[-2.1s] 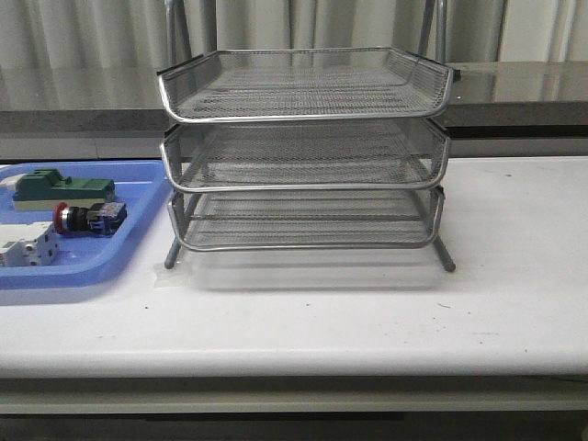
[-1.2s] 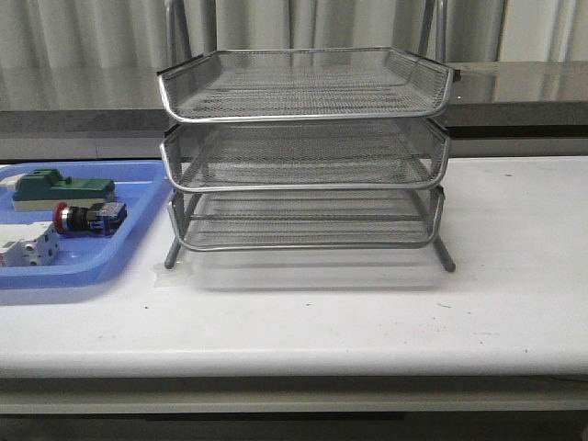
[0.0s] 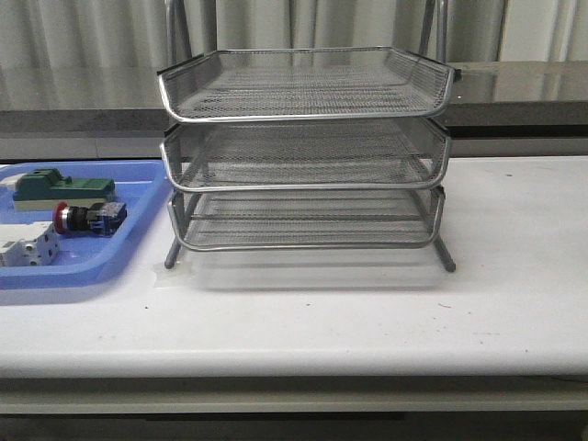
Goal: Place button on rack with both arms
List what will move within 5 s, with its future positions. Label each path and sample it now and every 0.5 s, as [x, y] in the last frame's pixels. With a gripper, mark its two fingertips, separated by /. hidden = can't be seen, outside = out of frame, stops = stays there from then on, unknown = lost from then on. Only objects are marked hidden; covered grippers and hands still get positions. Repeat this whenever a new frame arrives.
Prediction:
silver wire mesh tray: [306, 154] [306, 154] [306, 154] [305, 156] [305, 158] [305, 164] [309, 189] stops
robot's right gripper: outside [541, 93]/[586, 128] [437, 143]/[472, 171] [408, 160]/[439, 184] [417, 177]/[426, 183] [427, 206]/[436, 213] [472, 234]/[482, 242] [487, 178]/[530, 205] outside outside outside

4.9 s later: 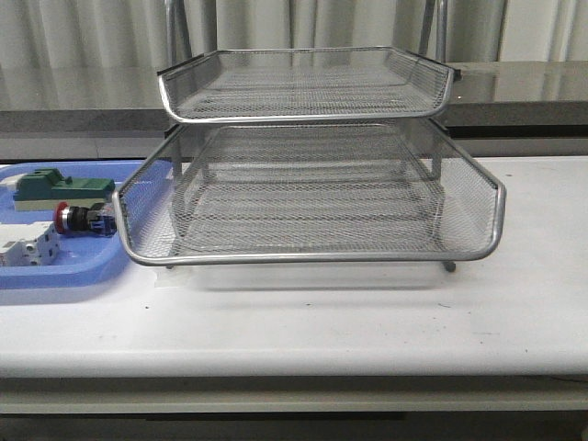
robot's left gripper: outside outside outside outside outside outside outside [64, 137]/[77, 154] [85, 182]/[93, 199] [91, 223]/[96, 240] [92, 231]/[95, 241]

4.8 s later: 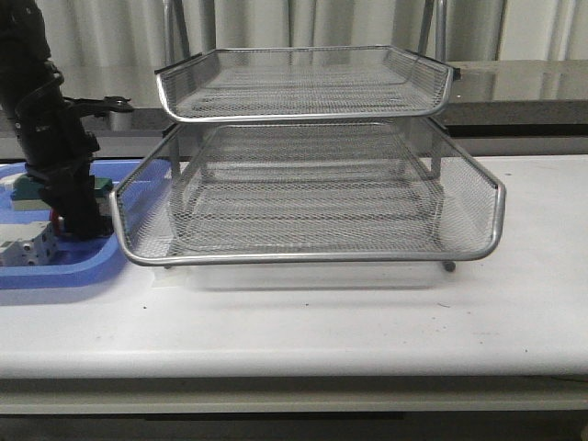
red-capped push button: [87, 220] [89, 212] [82, 121] [39, 36] [83, 8] [237, 109] [281, 184] [284, 196] stops
robot's left gripper: [92, 229]/[96, 244] [94, 225]/[97, 234] [84, 135]/[92, 144] [24, 41]/[33, 50] [60, 7]/[65, 15] [260, 119]/[264, 132] [294, 195]/[302, 217] [291, 177]/[306, 208] [169, 59]/[195, 69] outside outside

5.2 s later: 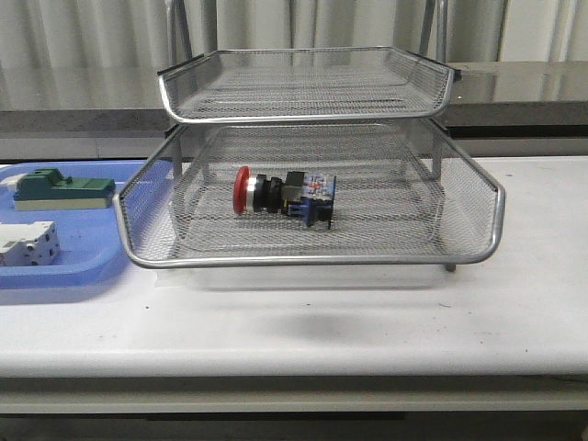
red-capped push button: [284, 196] [284, 196] [284, 196] [284, 196] [284, 196] [284, 196] [284, 195] [286, 185] [288, 151] stops
silver wire mesh tray: [309, 195] [309, 195] [309, 195] [309, 195] [309, 195] [309, 195] [309, 194] [309, 185] [305, 157] stops
robot's right gripper: outside outside outside outside outside [541, 157]/[541, 157] [406, 299]/[406, 299] [378, 307]/[378, 307] [362, 225]/[362, 225] [387, 220]/[387, 220] [533, 100]/[533, 100]

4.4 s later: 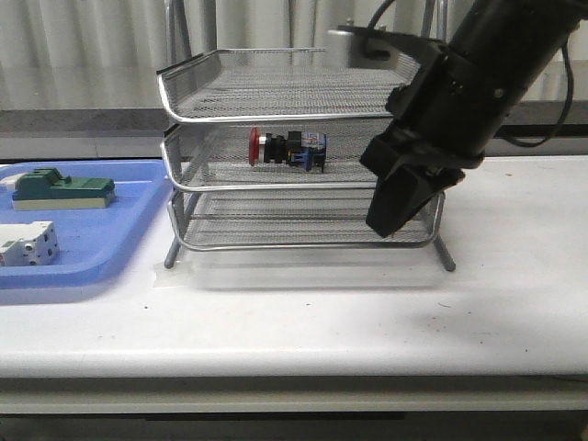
robot's right gripper: [370, 234]/[371, 234] [500, 113]/[500, 113] outside outside outside outside outside outside stops

